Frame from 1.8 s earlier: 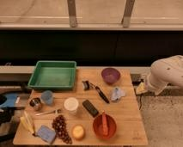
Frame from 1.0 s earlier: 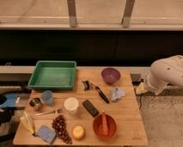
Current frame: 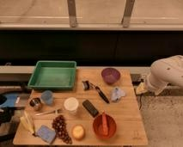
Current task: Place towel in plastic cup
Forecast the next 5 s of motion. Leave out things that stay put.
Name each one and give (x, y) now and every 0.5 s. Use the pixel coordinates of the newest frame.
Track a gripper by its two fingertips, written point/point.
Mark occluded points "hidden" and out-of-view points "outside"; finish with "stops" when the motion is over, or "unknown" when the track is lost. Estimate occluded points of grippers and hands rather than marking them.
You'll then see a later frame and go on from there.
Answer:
light blue towel: (118, 94) (118, 94) (118, 94) (118, 94) (118, 94) (118, 94) (118, 94) (117, 94) (117, 94) (115, 92) (112, 86)
robot's right gripper: (138, 92)/(158, 92) (138, 91)/(157, 92) (124, 88)/(141, 86) (106, 85)/(121, 81) (106, 86)/(121, 82) (107, 93)/(121, 91) (107, 96)/(121, 94) (108, 94)/(121, 93) (112, 96)/(120, 95) (116, 94)/(117, 94) (114, 87)/(115, 87)

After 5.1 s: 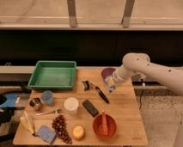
light blue towel: (110, 84) (94, 78) (84, 74) (77, 75) (71, 77) (61, 80) (51, 82) (50, 83) (47, 86) (44, 90) (44, 93)
robot's right gripper: (112, 86)/(113, 85) (96, 78)/(97, 78) (85, 75)/(86, 74) (85, 75)/(85, 74) (73, 77)/(74, 77) (64, 81)/(64, 81) (54, 83)/(55, 82) (53, 84)/(54, 83) (46, 90)/(46, 89) (42, 94)/(45, 90) (41, 98)/(49, 87)

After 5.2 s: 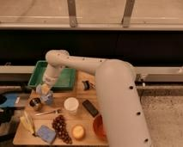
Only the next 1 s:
robot's right gripper: (42, 98)/(50, 87) (43, 98)/(51, 87) (49, 89)/(59, 77)

